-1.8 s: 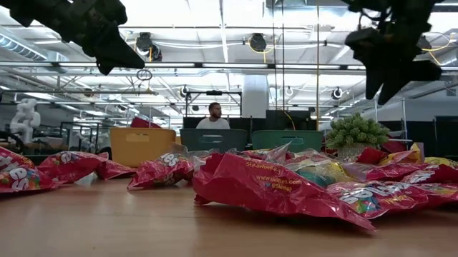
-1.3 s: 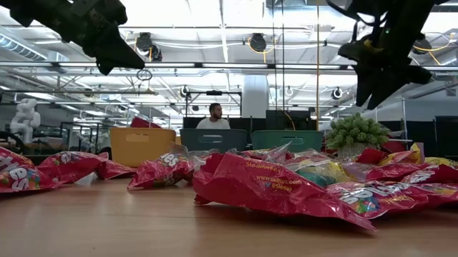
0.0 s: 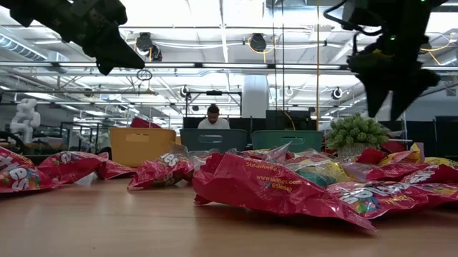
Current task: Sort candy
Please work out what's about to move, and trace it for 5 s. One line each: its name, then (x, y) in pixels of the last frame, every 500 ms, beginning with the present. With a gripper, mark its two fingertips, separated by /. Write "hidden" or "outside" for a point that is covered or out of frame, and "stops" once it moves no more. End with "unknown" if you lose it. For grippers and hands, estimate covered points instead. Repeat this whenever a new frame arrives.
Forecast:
small yellow wrapped candy: (441, 163) hidden hidden (433, 144) (356, 70) (308, 84) (282, 99) (284, 116) hidden hidden hidden
robot's right gripper: (374, 118)/(395, 121) (419, 123)/(452, 127) (443, 181)/outside outside (341, 50)/(342, 51) (290, 59)/(291, 60) (275, 105)/(277, 106) (275, 100)/(285, 105) (279, 101)/(291, 107) (289, 103)/(301, 108) (332, 77)/(344, 82)

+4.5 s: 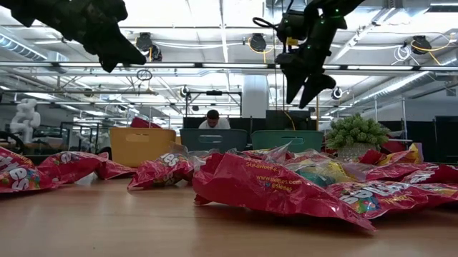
yellow candy packet: (404, 157) (404, 157) (404, 157) (407, 157) (422, 154) (419, 102) (359, 35) (297, 46) hidden hidden hidden
robot's right gripper: (289, 103)/(301, 108) (332, 77)/(344, 82) (372, 112)/(389, 121) (392, 176)/(414, 180) (428, 176)/(432, 177) (431, 107)/(431, 107) (355, 27)/(356, 27) (286, 34)/(286, 34) (297, 106)/(298, 107) (292, 109)/(301, 111) (291, 109)/(302, 111)

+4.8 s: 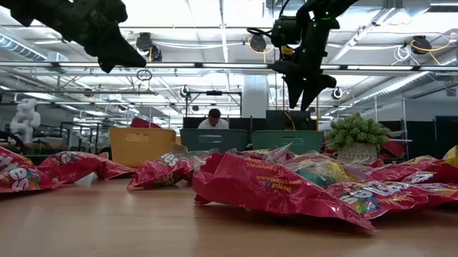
red Skittles packet: (70, 166) (70, 166) (70, 166) (70, 166) (70, 166) (70, 166) (68, 168) (83, 130) (102, 84) (122, 69) (142, 75)
red Skittles packet: (19, 173) (19, 173) (19, 173) (19, 173) (19, 173) (19, 173) (19, 170) (32, 132) (49, 86) (76, 98) (111, 148)
robot's left gripper: (145, 65)/(145, 63) (146, 67)/(147, 63) (145, 74)/(149, 63) (143, 64)/(142, 54) (139, 59)/(140, 52) (117, 109)/(122, 107) (65, 163)/(85, 169) (69, 139)/(71, 139) (112, 75)/(114, 74) (163, 70)/(164, 70) (148, 77)/(149, 77)
robot's right gripper: (291, 109)/(302, 111) (291, 108)/(301, 111) (295, 100)/(305, 103) (338, 61)/(349, 74) (392, 69)/(399, 88) (442, 71)/(438, 91) (456, 67)/(449, 89) outside/(457, 89) outside/(455, 86) (447, 63)/(442, 85) (444, 63)/(439, 84)

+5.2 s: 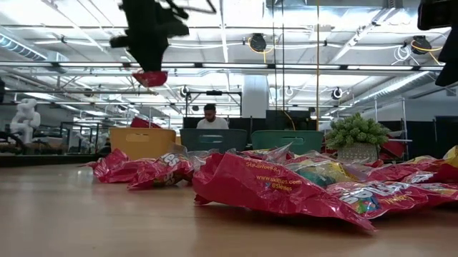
red Skittles packet: (150, 78) (160, 94) hidden hidden hidden hidden hidden hidden hidden hidden hidden
red Skittles packet: (107, 168) (107, 168) (107, 168) (107, 168) (107, 168) (107, 168) (115, 147) (122, 126) (130, 105) (136, 85) (150, 91)
robot's left gripper: (155, 83)/(156, 83) (163, 96)/(165, 95) (158, 97)/(163, 97) (164, 87)/(169, 86) (151, 60)/(157, 55) (131, 98)/(141, 92) (104, 178)/(114, 176) (112, 166)/(113, 166) (133, 103)/(133, 103) (138, 85)/(138, 85) (151, 100)/(155, 98)
robot's right gripper: (442, 63)/(441, 84) (420, 59)/(428, 82) (419, 59)/(427, 82) (419, 60)/(427, 82) (422, 60)/(426, 81) (424, 60)/(425, 81) (425, 60)/(425, 81) (425, 60)/(425, 81) (425, 59)/(424, 80) (424, 59)/(423, 80) (411, 63)/(415, 83)

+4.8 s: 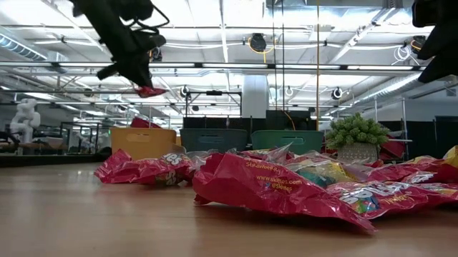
red Skittles packet: (125, 168) (125, 168) (125, 168) (125, 168) (125, 168) (125, 168) (131, 138) (139, 100) (152, 69) (157, 75) hidden
robot's left gripper: (152, 92)/(153, 91) (148, 110)/(155, 107) (148, 111)/(155, 107) (156, 94)/(164, 87) (148, 79)/(158, 69) (120, 140)/(131, 135) (123, 190)/(136, 186) (120, 161)/(121, 161) (150, 65)/(150, 64) (156, 87)/(156, 87) (153, 107)/(155, 108)
robot's right gripper: (418, 60)/(420, 81) (403, 65)/(409, 84) (401, 67)/(408, 86) (403, 68)/(408, 86) (403, 68)/(408, 86) (415, 69)/(419, 88) (419, 69)/(422, 89) (418, 69)/(422, 88) (417, 69)/(420, 88) (411, 68)/(419, 88) (407, 68)/(422, 88)

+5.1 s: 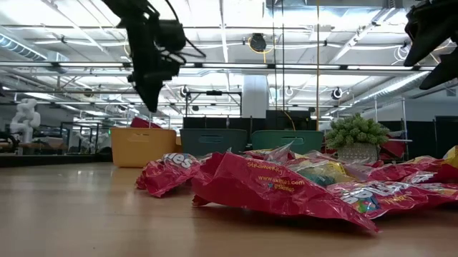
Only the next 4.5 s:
teal candy in clear wrapper: hidden hidden hidden hidden hidden hidden (144, 168) (179, 88) (207, 77) (212, 82)
robot's left gripper: (151, 111)/(153, 112) (147, 118)/(149, 120) (153, 97)/(159, 95) (159, 65)/(169, 58) (164, 110)/(180, 104) (157, 182)/(176, 181) (145, 168)/(146, 168) (178, 82)/(178, 82) (208, 75)/(208, 75) (208, 84)/(211, 82)
robot's right gripper: (406, 68)/(422, 88) (400, 67)/(415, 87) (401, 67)/(414, 87) (412, 65)/(420, 86) (433, 64)/(435, 87) (437, 61)/(438, 84) (436, 56)/(436, 81) (419, 56)/(421, 79) (415, 56)/(417, 79) (410, 56)/(421, 79)

